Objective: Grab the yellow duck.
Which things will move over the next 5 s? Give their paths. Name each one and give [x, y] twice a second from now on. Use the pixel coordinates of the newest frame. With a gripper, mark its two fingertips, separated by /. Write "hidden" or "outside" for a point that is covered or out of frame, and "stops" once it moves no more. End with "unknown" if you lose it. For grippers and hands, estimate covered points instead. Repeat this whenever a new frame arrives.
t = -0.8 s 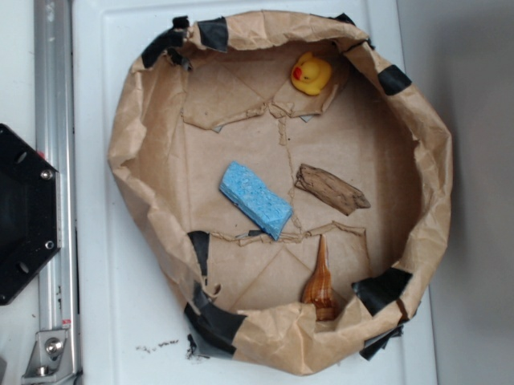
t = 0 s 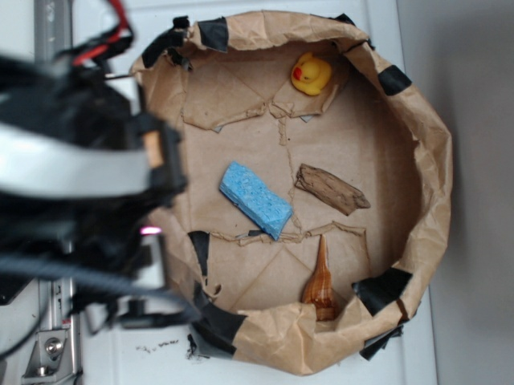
black robot gripper: [130, 100]/[153, 241] [219, 106]/[265, 202] [279, 76]/[319, 158] [302, 60]/[339, 134] [300, 53]/[337, 123] [301, 52]/[339, 118] [302, 51]/[342, 113] [304, 50]/[343, 109] [306, 48]/[339, 101] [300, 47]/[329, 94] [289, 49]/[318, 94]

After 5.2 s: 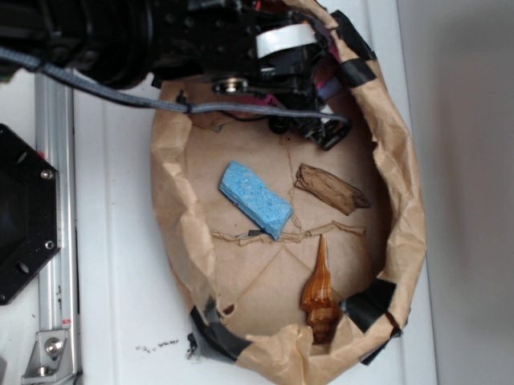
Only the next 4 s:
black robot gripper: [284, 50]/[314, 95] [279, 56]/[303, 95] [283, 58]/[304, 96] [273, 57]/[298, 104] [263, 56]/[293, 112] [270, 55]/[302, 111] [289, 52]/[321, 106] [299, 61]/[319, 95] [279, 80]/[296, 111]

